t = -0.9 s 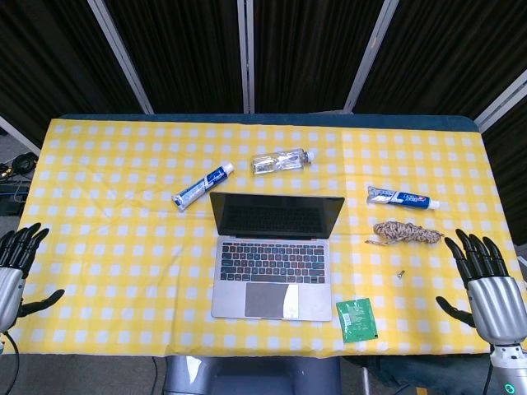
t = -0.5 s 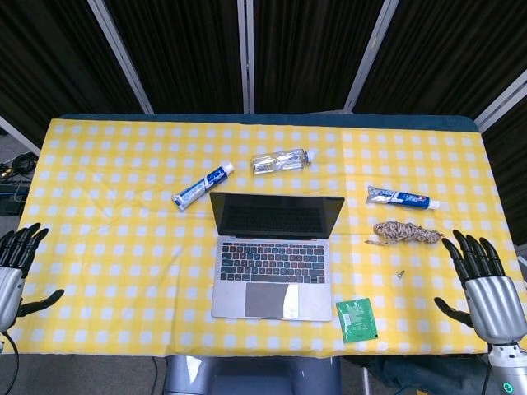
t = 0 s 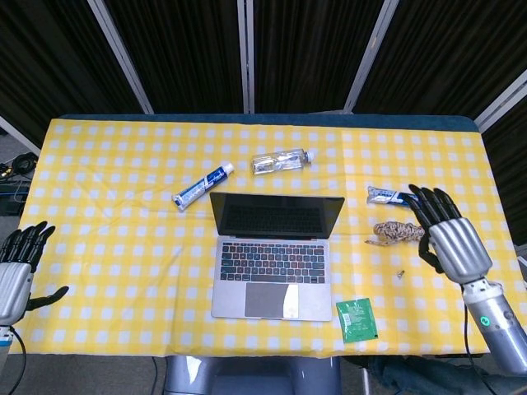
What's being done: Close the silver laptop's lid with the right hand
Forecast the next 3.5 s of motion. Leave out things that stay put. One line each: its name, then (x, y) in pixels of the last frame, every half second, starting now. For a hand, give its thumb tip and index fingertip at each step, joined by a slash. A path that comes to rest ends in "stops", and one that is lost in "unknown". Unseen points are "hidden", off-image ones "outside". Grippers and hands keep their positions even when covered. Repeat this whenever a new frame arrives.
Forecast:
silver laptop: (274, 256) (274, 256) (274, 256) (274, 259) (271, 272) (270, 278) stops
left robot hand: (68, 288)/(54, 227) (65, 283)/(52, 222) (62, 279)/(46, 219) (60, 278)/(43, 218) (60, 277)/(43, 218) (61, 278)/(43, 218) (63, 279)/(47, 219) (64, 280)/(49, 220)
right robot hand: (425, 236)/(401, 194) (361, 201)/(332, 172) (327, 199)/(298, 177) (313, 211)/(285, 192) (304, 237)/(274, 221) (300, 276)/(268, 263) (309, 301)/(279, 292) (318, 305)/(288, 299)

